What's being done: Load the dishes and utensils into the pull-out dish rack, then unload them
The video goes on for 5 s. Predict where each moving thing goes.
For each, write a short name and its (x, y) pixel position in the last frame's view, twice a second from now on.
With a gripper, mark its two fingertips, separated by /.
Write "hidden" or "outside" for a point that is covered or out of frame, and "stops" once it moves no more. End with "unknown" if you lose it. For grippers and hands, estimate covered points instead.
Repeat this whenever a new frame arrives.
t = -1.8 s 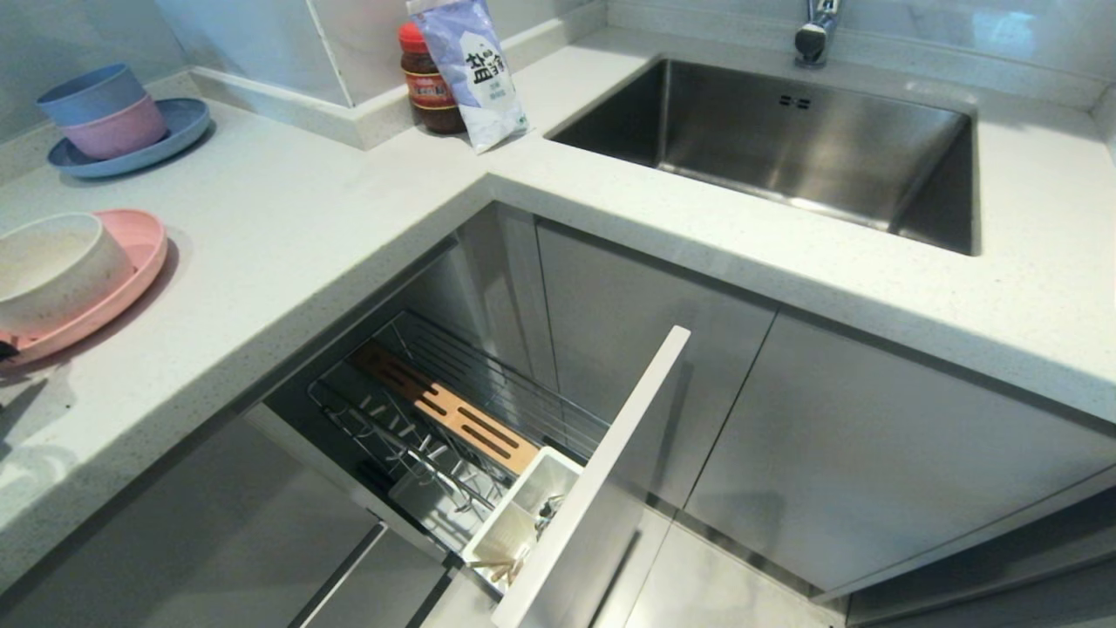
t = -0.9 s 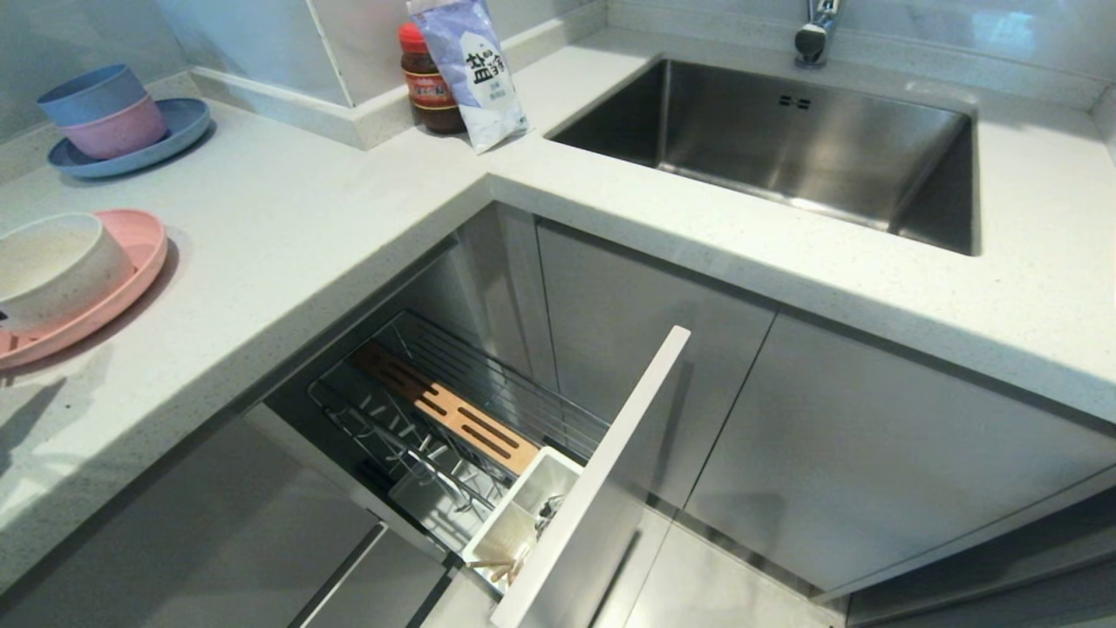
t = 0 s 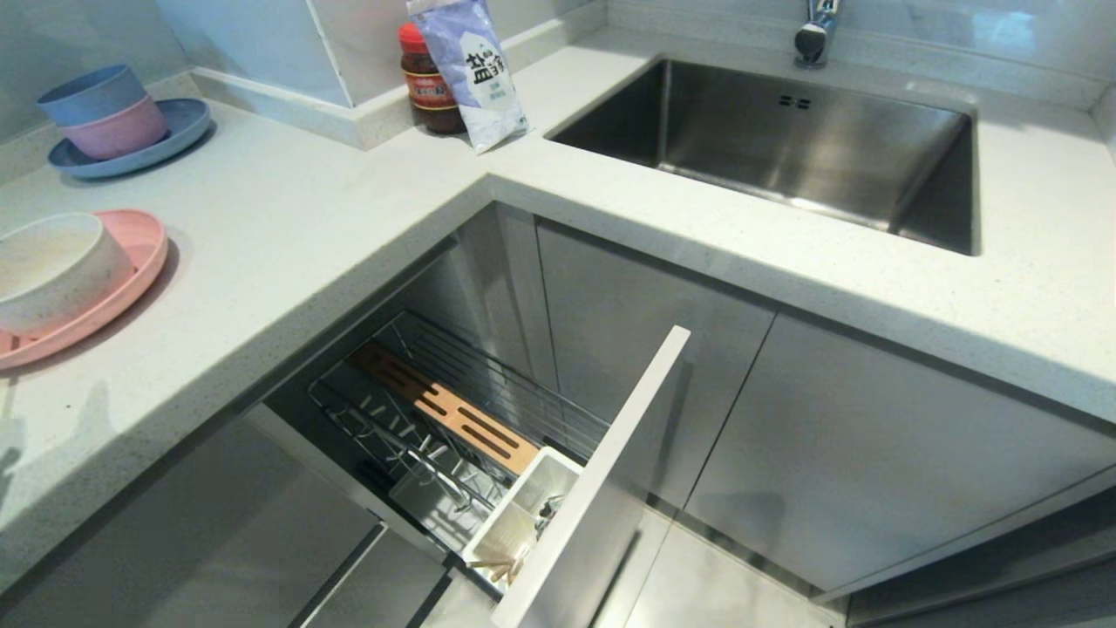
robot's left gripper: outside outside outside outside (298, 220)/(299, 219) (418, 377)/(420, 377) (468, 431)/(470, 431) (488, 463)/(490, 463) (482, 483)/(534, 490) (495, 516)/(568, 529) (475, 508)/(555, 522)

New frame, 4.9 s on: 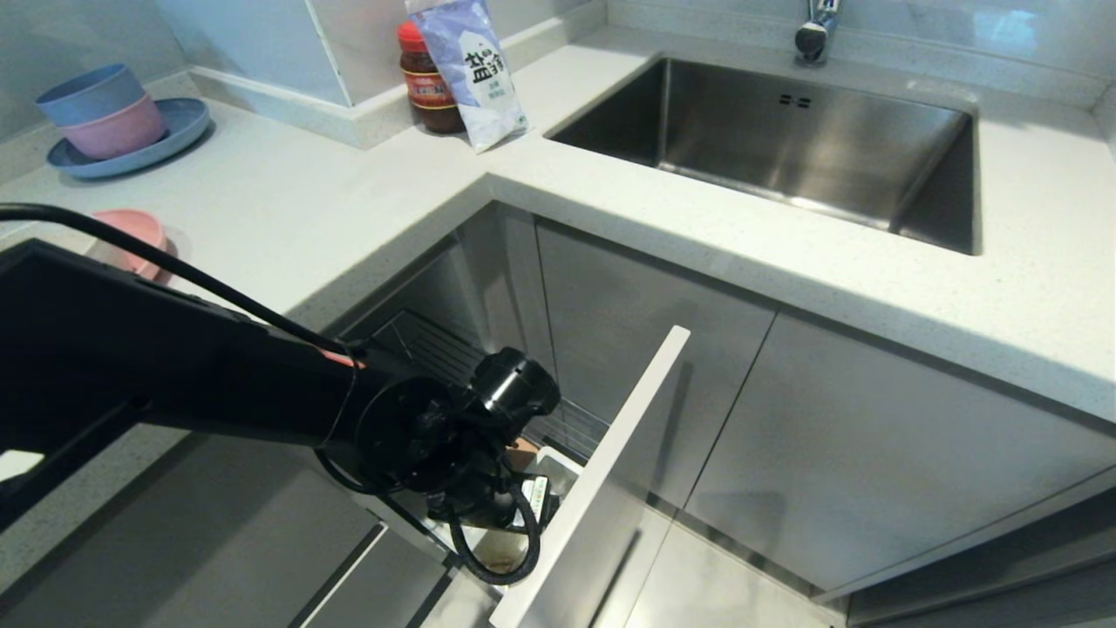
robot's left gripper: (478, 511)/(557, 524) (462, 497)/(546, 511) (450, 486)/(535, 500) (478, 503)/(564, 510) (482, 511)/(567, 512) (452, 502)/(543, 502) (440, 510)/(535, 510) (444, 537)/(540, 529) (444, 533)/(539, 523) (441, 530)/(536, 520) (467, 531)/(514, 526)

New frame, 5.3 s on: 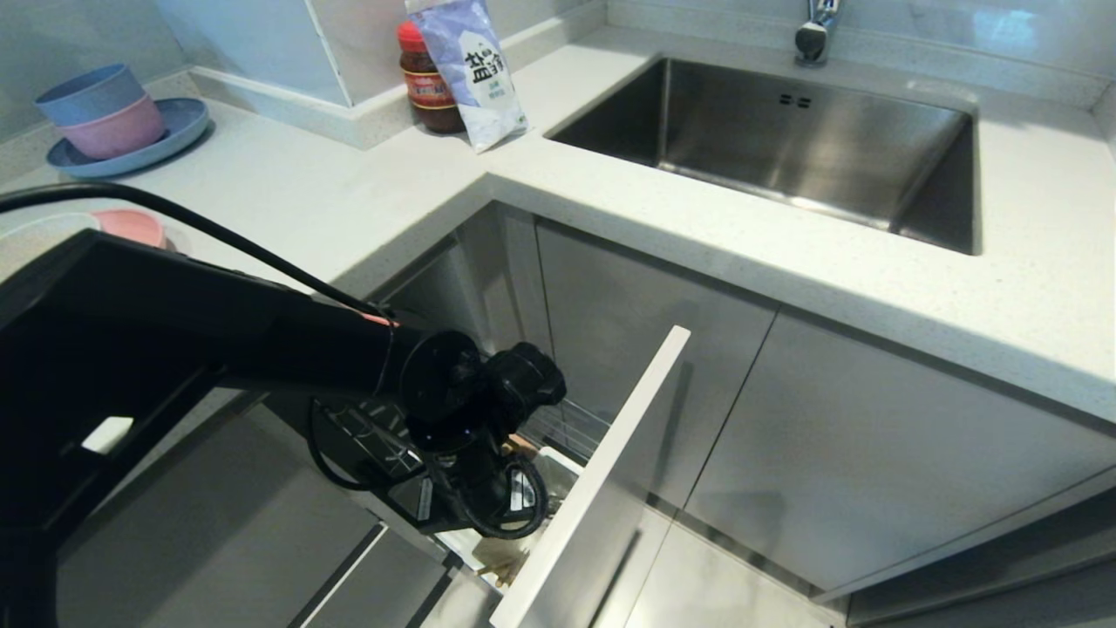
metal fork: (542, 518) (542, 518) (542, 518) (542, 518) hidden hidden hidden hidden hidden hidden (530, 494)
robot's left gripper: (496, 531)/(498, 531) (500, 530)/(502, 530) (486, 514)/(491, 513) (462, 510)/(521, 502) (461, 522)/(543, 508) (463, 536)/(550, 520) (459, 533)/(549, 516) (482, 525)/(531, 515) (506, 520)/(509, 519) (504, 513)/(506, 513) (499, 497)/(502, 497)

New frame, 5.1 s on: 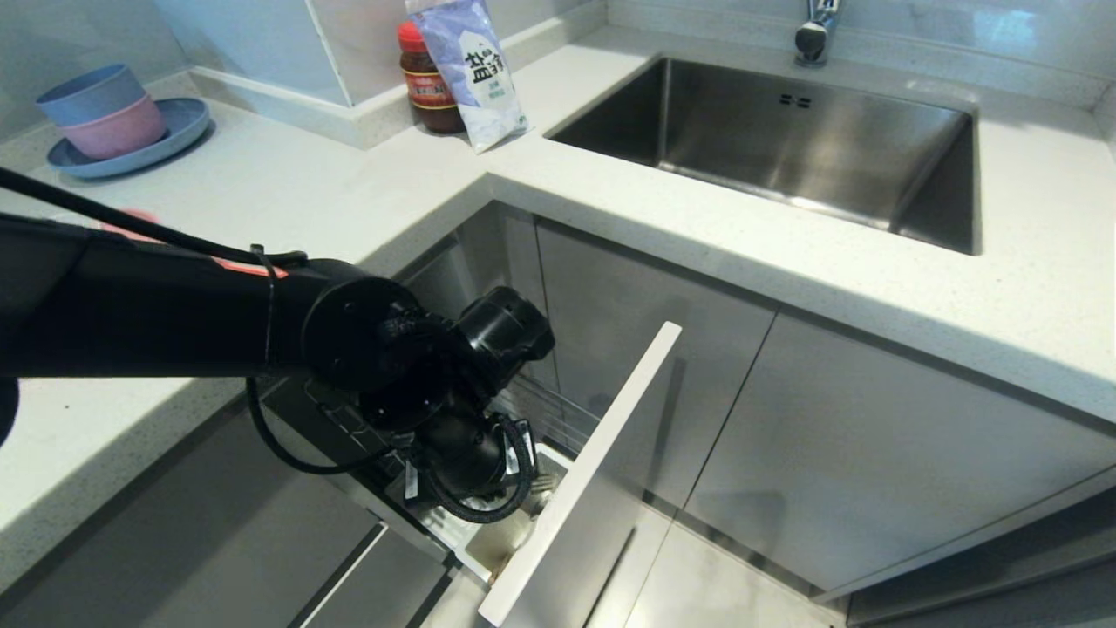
metal fork: (530, 494) (514, 490) (496, 466) (460, 411) (391, 300) (335, 204) hidden hidden hidden hidden hidden
robot's left gripper: (498, 492)/(500, 491) (482, 497)/(484, 497) (473, 491)/(476, 490) (433, 433)/(436, 433) (353, 338)/(356, 337) (190, 179)/(192, 176) outside outside outside outside outside

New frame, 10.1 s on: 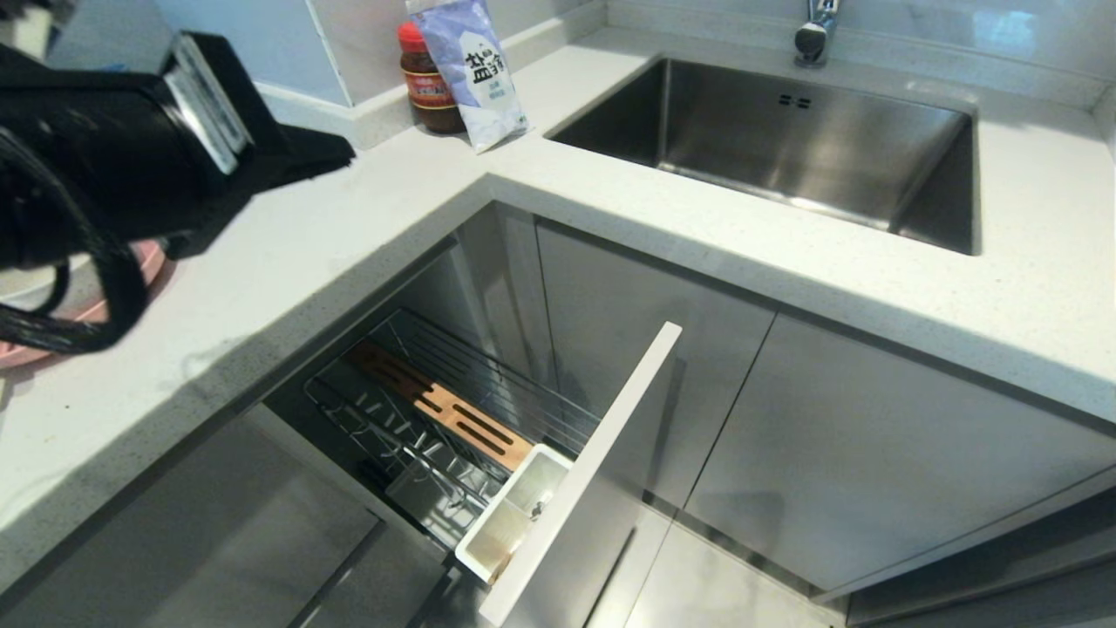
grey pull-out rack drawer: (506, 462) (506, 462) (506, 462) (506, 462) (503, 461) (488, 452) (470, 439) (455, 425) (439, 411) (425, 396) (417, 387)
robot's left gripper: (348, 149)/(350, 147) (541, 323)/(542, 322) (622, 445)/(625, 446) (630, 518)/(632, 519) (596, 494)/(598, 495) (565, 473)/(566, 474) (515, 439)/(517, 439) (468, 412)/(470, 412) (417, 388)/(418, 388) (355, 368)/(357, 368) (355, 366)/(357, 367)

